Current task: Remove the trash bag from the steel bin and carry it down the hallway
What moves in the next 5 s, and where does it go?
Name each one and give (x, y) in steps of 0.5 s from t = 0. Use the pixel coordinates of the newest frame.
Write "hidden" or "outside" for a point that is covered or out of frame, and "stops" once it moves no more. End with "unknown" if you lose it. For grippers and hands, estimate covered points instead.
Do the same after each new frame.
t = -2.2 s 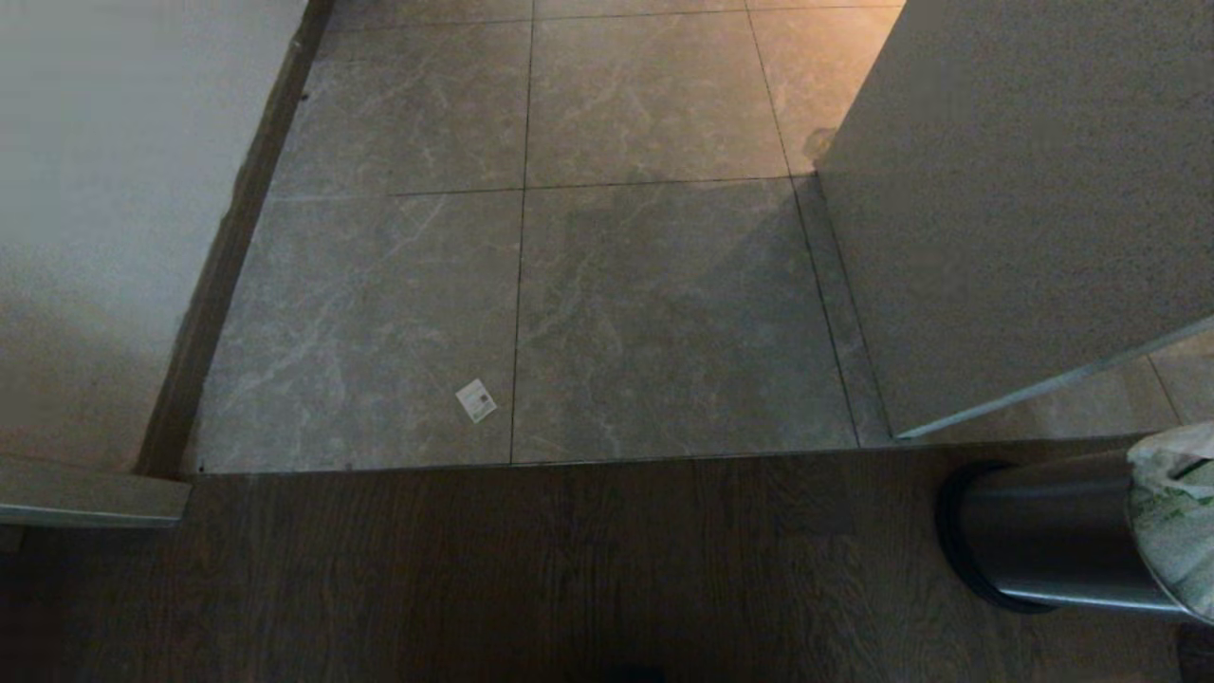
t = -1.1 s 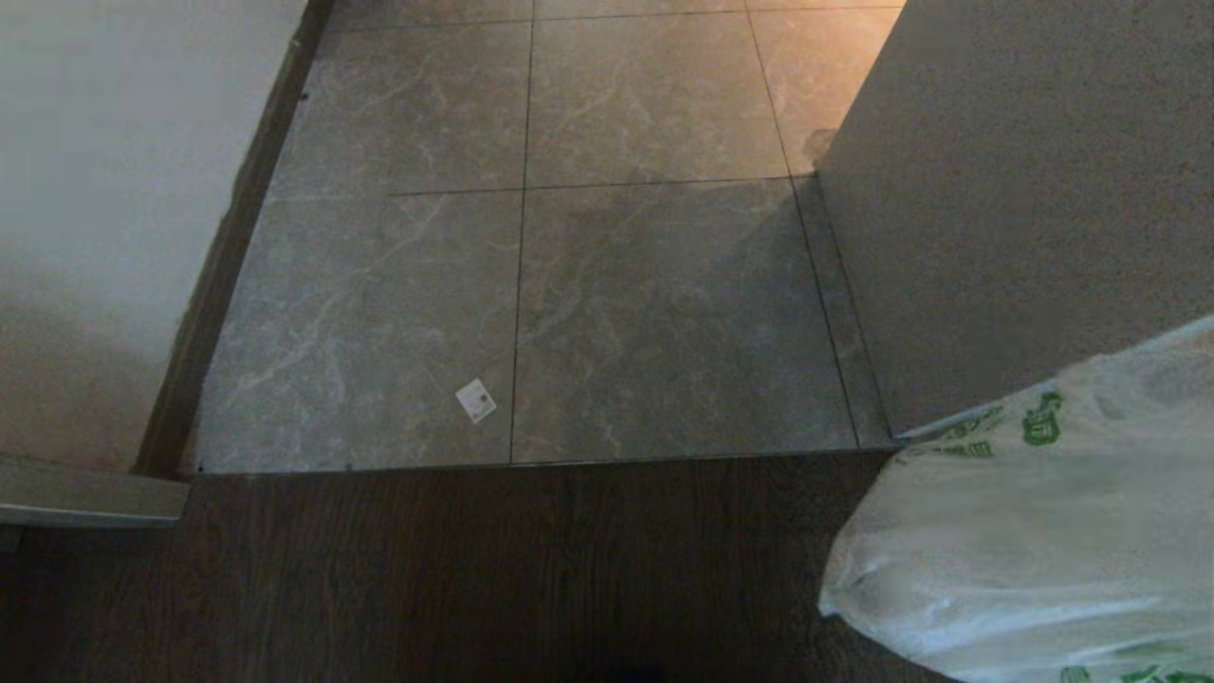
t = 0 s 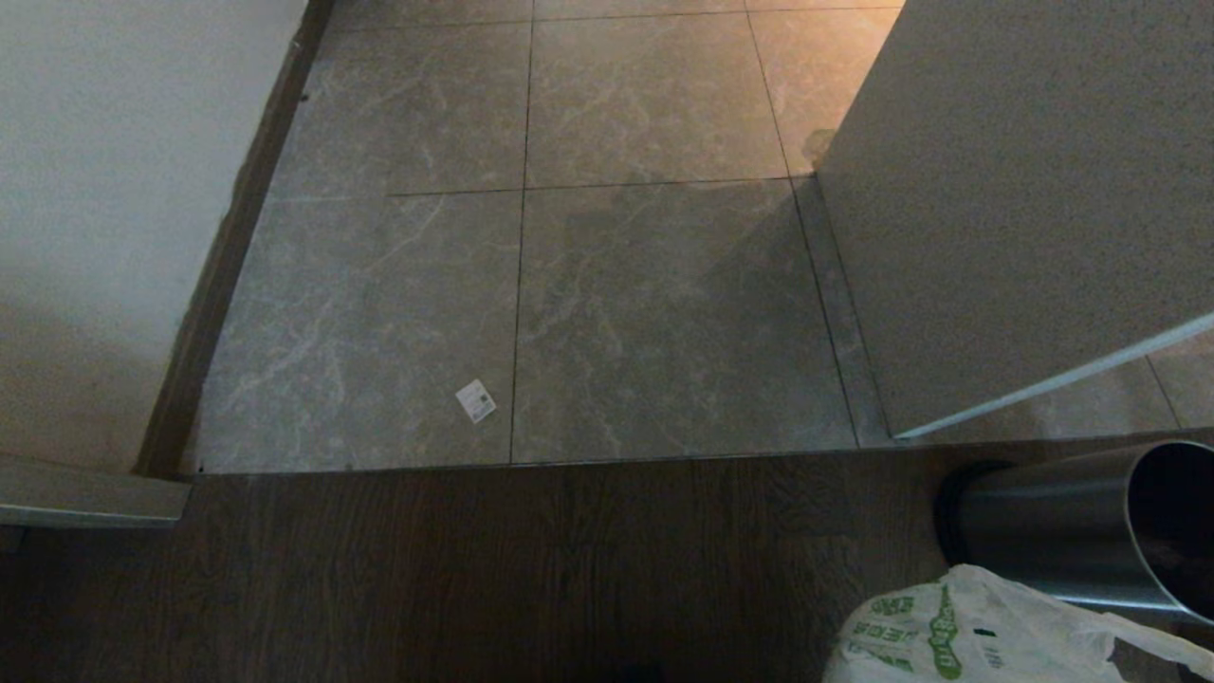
white plastic trash bag with green print: (986, 634) (1031, 619) (1021, 621) (1023, 621) (1035, 618) (1038, 617) (1027, 620) (1011, 628) (1030, 634) (1044, 639) (1055, 643)

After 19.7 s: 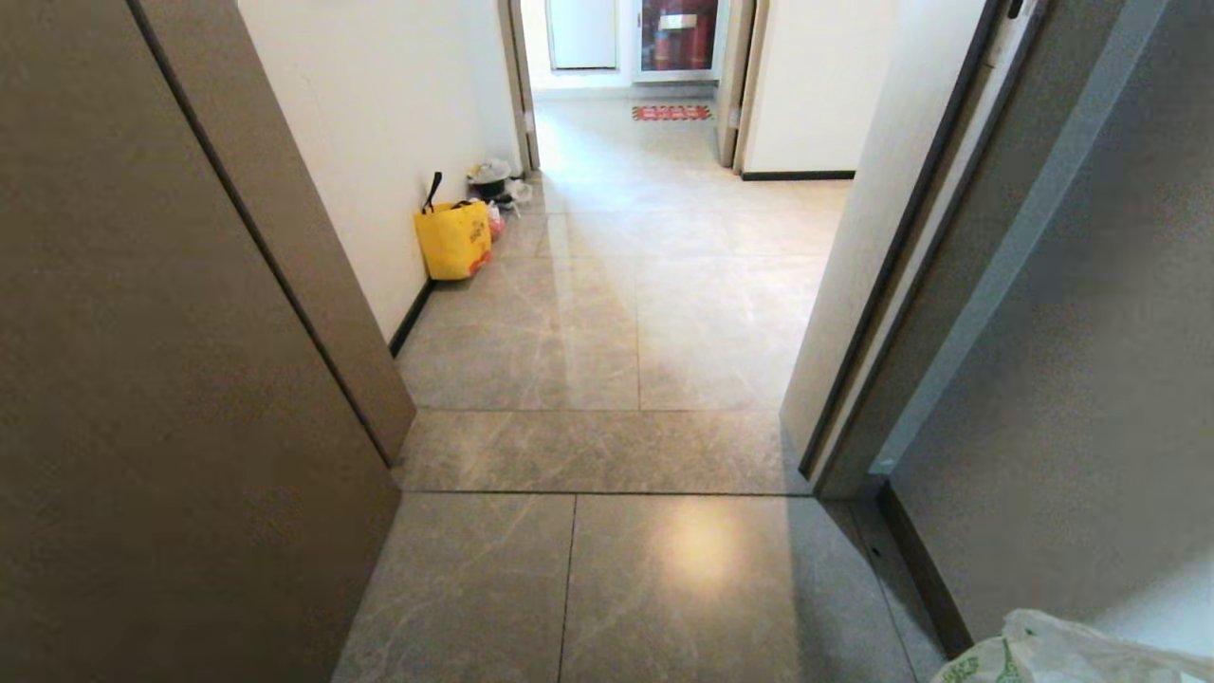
white plastic trash bag with green print: (1062, 655) (1053, 656) (1055, 655) (1055, 655) (1055, 655) (1079, 658) (1119, 664) (1101, 657) (1084, 653) (1072, 667) (1062, 658)

